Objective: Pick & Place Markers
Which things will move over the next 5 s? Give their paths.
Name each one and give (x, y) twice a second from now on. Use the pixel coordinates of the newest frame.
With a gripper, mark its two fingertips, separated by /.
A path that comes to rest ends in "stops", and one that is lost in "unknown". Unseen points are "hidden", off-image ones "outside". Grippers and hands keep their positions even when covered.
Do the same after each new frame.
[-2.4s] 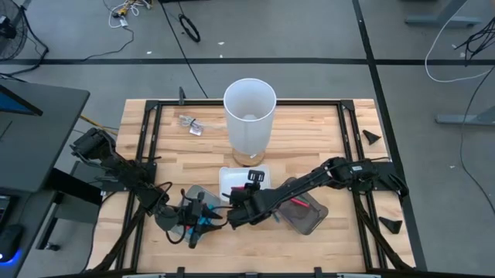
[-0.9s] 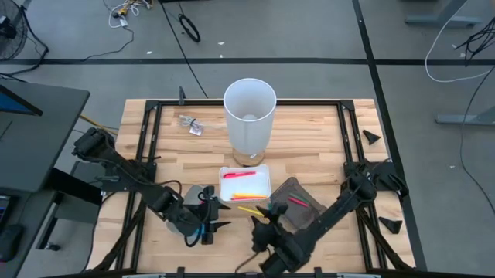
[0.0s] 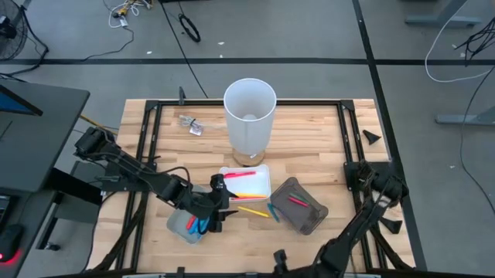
robot's left gripper: (238, 198)/(238, 211) (239, 198)/(237, 211) (247, 200)/(245, 211) (258, 205)/(256, 216) (254, 208)/(253, 217) (256, 208)/(255, 217) (260, 214)/(258, 223) (264, 213)/(263, 222) (263, 214)/(262, 222) (263, 223)/(263, 225) (262, 230)/(262, 230)
robot's right gripper: outside (301, 262)/(293, 250) (310, 248)/(302, 237) stops

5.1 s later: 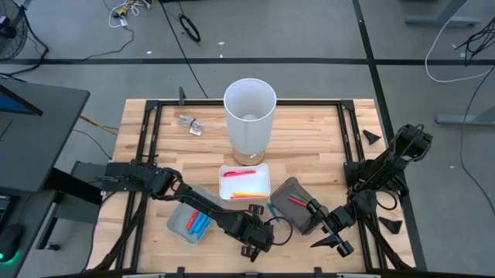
yellow marker: hidden hidden hidden hidden hidden hidden hidden hidden (241, 220) (231, 214) (230, 209)
robot's left gripper: (260, 230)/(260, 231) (258, 230)/(257, 235) (253, 226)/(254, 231) (249, 219)/(251, 224) (247, 220)/(249, 225) (245, 223)/(247, 228) (244, 226)/(245, 227) (241, 222)/(241, 223) (240, 218)/(240, 219) (228, 214)/(228, 214) (229, 213)/(229, 214)
robot's right gripper: (311, 247)/(303, 235) (311, 247)/(303, 235) (310, 246)/(302, 234) (310, 245)/(302, 233) (310, 245)/(303, 233) (310, 245)/(303, 233) (310, 245)/(303, 233) (308, 242)/(301, 230) (304, 237)/(298, 225) (299, 230)/(294, 218) (288, 225)/(285, 212)

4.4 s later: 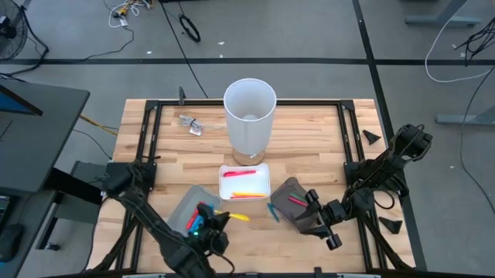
yellow marker: (231, 215) (230, 210) (229, 205) (240, 199) (256, 194) (260, 192) (258, 189) (255, 185) (251, 181) (243, 177) hidden
robot's left gripper: (230, 214)/(230, 215) (229, 215)/(229, 216) (231, 205)/(231, 206) (242, 201)/(242, 202) (259, 195)/(259, 196) (261, 194)/(261, 196) (259, 195)/(259, 199) (238, 204)/(237, 208) (213, 212)/(212, 216) (196, 218)/(194, 222) (191, 218)/(189, 222)
robot's right gripper: (300, 232)/(295, 220) (293, 224)/(290, 212) (266, 216)/(267, 197) (258, 209)/(258, 193) (254, 208)/(254, 192) (254, 202)/(254, 198) (254, 202)/(254, 201) (256, 198)/(256, 198) (256, 180)/(256, 179) (251, 180)/(252, 179) (254, 183)/(254, 182)

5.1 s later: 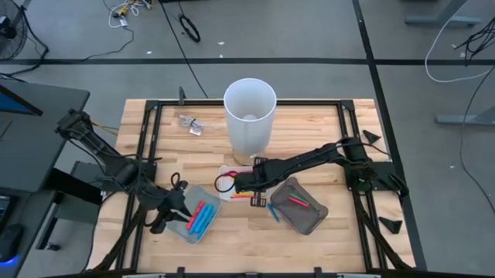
robot's left gripper: (191, 218)/(189, 222) (191, 218)/(189, 222) (195, 213)/(194, 217) (207, 201)/(206, 205) (223, 201)/(222, 210) (249, 210)/(248, 219) (266, 217)/(265, 226) (267, 213)/(267, 222) (249, 213)/(247, 222) (213, 177)/(211, 186) (197, 173)/(195, 181)
robot's right gripper: (255, 183)/(255, 182) (253, 187)/(254, 178) (247, 188)/(248, 177) (252, 204)/(253, 192) (277, 234)/(273, 222) (304, 257)/(296, 243) (330, 274)/(319, 260) (334, 276)/(323, 263) (330, 273)/(321, 258) (315, 250)/(310, 235) (295, 230)/(294, 217)

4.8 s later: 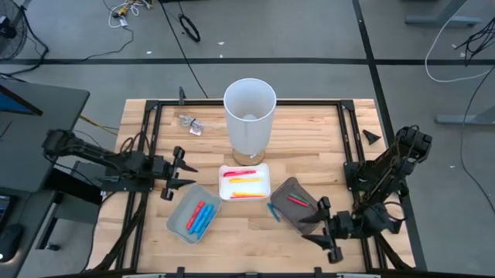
robot's left gripper: (199, 173)/(196, 182) (199, 172)/(197, 180) (197, 159)/(197, 167) stops
robot's right gripper: (302, 236)/(300, 222) (291, 230)/(289, 216) (285, 226)/(284, 213) (267, 216)/(269, 204) (251, 216)/(256, 206) (263, 212)/(270, 206) (263, 217)/(271, 212) (269, 221)/(277, 216) stops

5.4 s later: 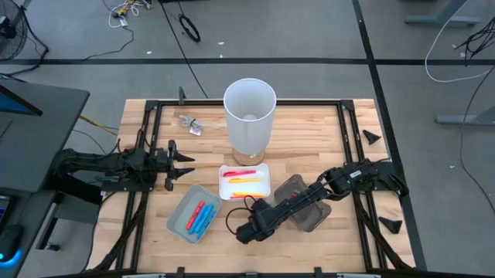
thin blue marker: hidden (275, 211) (275, 211) (275, 211) hidden hidden hidden hidden hidden hidden (304, 199)
robot's right gripper: (272, 224)/(279, 218) (267, 230)/(274, 224) (263, 225)/(271, 223) (264, 218)/(271, 218) (266, 218)/(269, 219) (267, 220)/(268, 220) (278, 216)/(279, 215) (281, 213)/(282, 213) (293, 217)/(294, 216) (306, 210)/(307, 209) (310, 208)/(311, 207)

